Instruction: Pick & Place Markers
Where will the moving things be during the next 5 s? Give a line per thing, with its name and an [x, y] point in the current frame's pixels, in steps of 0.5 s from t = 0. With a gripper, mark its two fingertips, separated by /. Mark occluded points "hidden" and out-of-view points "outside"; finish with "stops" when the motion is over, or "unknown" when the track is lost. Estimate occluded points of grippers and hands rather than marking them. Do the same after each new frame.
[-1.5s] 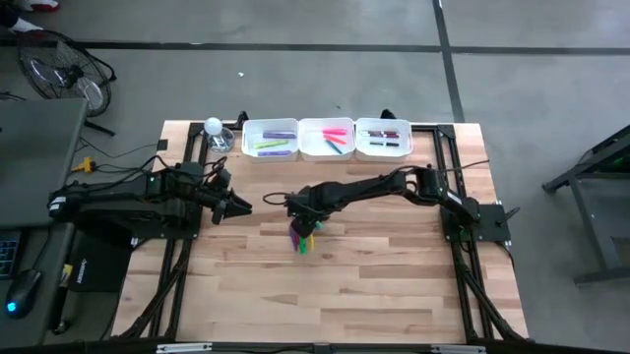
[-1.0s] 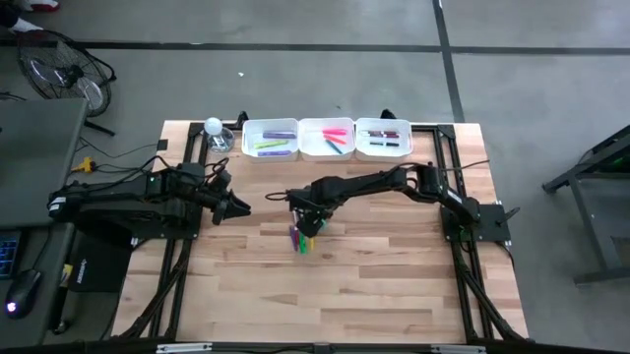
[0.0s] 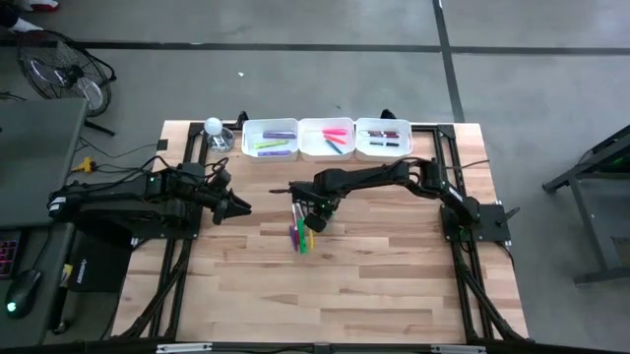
teal highlighter: [319, 208] [305, 195] [290, 182] [279, 172] [280, 175] [277, 166] [274, 156] [269, 145] stops
robot's left gripper: [250, 207]/[250, 212] [255, 191]/[255, 196] [265, 170]/[267, 176] [279, 166]/[281, 172] [286, 169]/[286, 172] [284, 164]/[285, 167] [271, 147]/[274, 148] [266, 137]/[268, 135] stops
robot's right gripper: [325, 212]/[326, 209] [304, 192]/[306, 189] [286, 178]/[288, 175] [285, 184]/[286, 181] [287, 186]/[288, 183] [292, 179]/[295, 170] [316, 155]/[320, 146] [318, 150]/[323, 141] stops

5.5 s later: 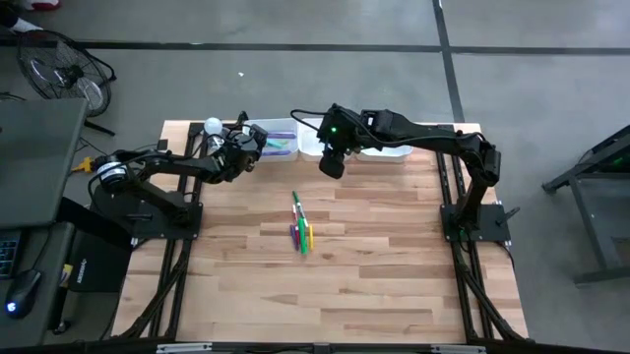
robot's left gripper: [265, 138]/[268, 132] [260, 137]/[263, 125] [265, 120]/[271, 115] [260, 128]/[260, 134] [259, 148]/[255, 158] [257, 164]/[249, 175] [246, 170]/[236, 182] stops
robot's right gripper: [323, 153]/[327, 144] [324, 154]/[328, 145] [324, 173]/[329, 165] [318, 186]/[324, 179] [305, 198]/[312, 192] [296, 205]/[303, 199] [299, 210]/[306, 204] [298, 212]/[305, 206] [305, 211]/[311, 205] [308, 214]/[314, 209] [311, 212]/[313, 211]

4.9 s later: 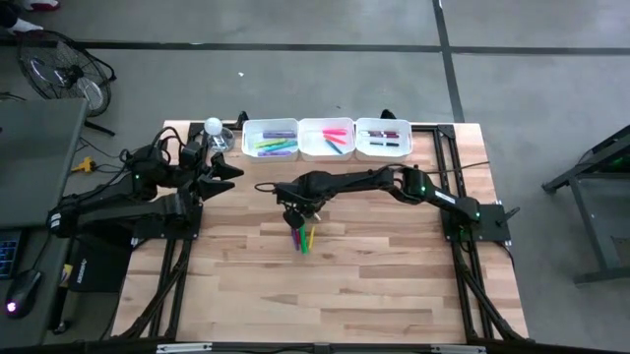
white marker with green cap: [309, 207] [316, 201] [335, 179] [357, 146] [371, 125] [377, 126] [383, 142] [382, 147] stops
robot's left gripper: [243, 173]/[234, 185] [243, 173]/[234, 185] [243, 172]/[235, 183] [244, 170]/[235, 182] [245, 166]/[239, 177] [244, 156]/[241, 165] [243, 153]/[241, 162] [243, 153]/[240, 161] [243, 153]/[240, 161] [244, 157]/[240, 167] [245, 167]/[239, 177]
robot's right gripper: [311, 213]/[313, 211] [314, 210]/[314, 209] [333, 185]/[334, 184] [360, 148]/[361, 148] [380, 127]/[380, 126] [384, 129]/[384, 129] [390, 145]/[390, 144] [389, 148]/[389, 146] [381, 138]/[382, 132] [369, 121]/[376, 112] [354, 131]/[365, 126]

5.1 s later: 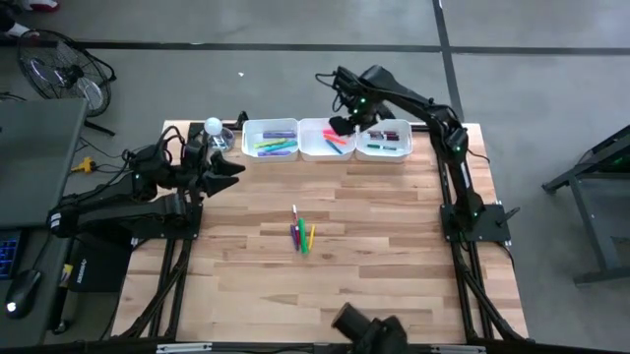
robot's left gripper: [245, 169]/[239, 179] [245, 176]/[236, 187] [245, 175]/[237, 186] [245, 174]/[237, 185] [241, 194]/[228, 206] [237, 204]/[221, 216] stops
robot's right gripper: [349, 136]/[360, 132] [332, 167]/[342, 160] [317, 191]/[327, 183] [296, 216]/[307, 209] [278, 221]/[290, 218] [295, 227]/[308, 226] [307, 236]/[320, 234] [310, 235]/[323, 234] [313, 244]/[325, 243] [316, 252]/[328, 251] [316, 242]/[326, 241]

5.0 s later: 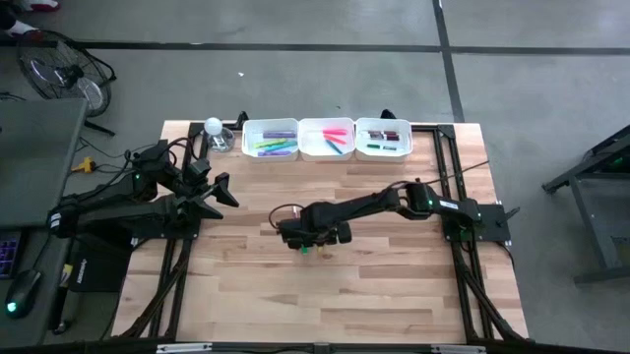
yellow marker: [319, 238] [320, 238] [320, 236] [321, 234] [324, 222] [329, 193] [328, 167] [325, 143] [326, 134] [330, 136] [334, 139]
robot's left gripper: [237, 207]/[222, 218] [237, 207]/[222, 218] [237, 207]/[222, 218] [237, 207]/[222, 217] [239, 203]/[225, 214] [242, 202]/[230, 212] [246, 160]/[245, 169] [243, 143]/[247, 146] [249, 142]/[252, 144] stops
robot's right gripper: [316, 242]/[326, 241] [316, 235]/[325, 234] [318, 231]/[326, 230] [322, 225]/[323, 224] [322, 217]/[323, 217] [322, 193]/[323, 192] [326, 157]/[327, 156] [316, 139]/[316, 137] [321, 132]/[321, 130] [325, 137]/[325, 134] [325, 140]/[326, 134]

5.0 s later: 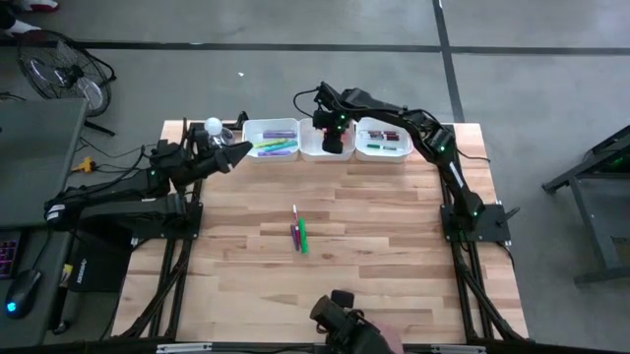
robot's left gripper: [250, 142]/[252, 144] [254, 152]/[257, 157] [255, 163]/[259, 170] [258, 170]/[259, 180] [258, 190]/[253, 201] [253, 205]/[244, 216] stops
robot's right gripper: [325, 140]/[326, 134] [328, 145]/[330, 137] [325, 139]/[329, 128] [314, 163]/[320, 154] [302, 195]/[312, 187] [304, 220]/[315, 213] [300, 237]/[311, 231] [299, 250]/[311, 244] [313, 247]/[325, 241] [312, 237]/[322, 229] [310, 232]/[318, 226]

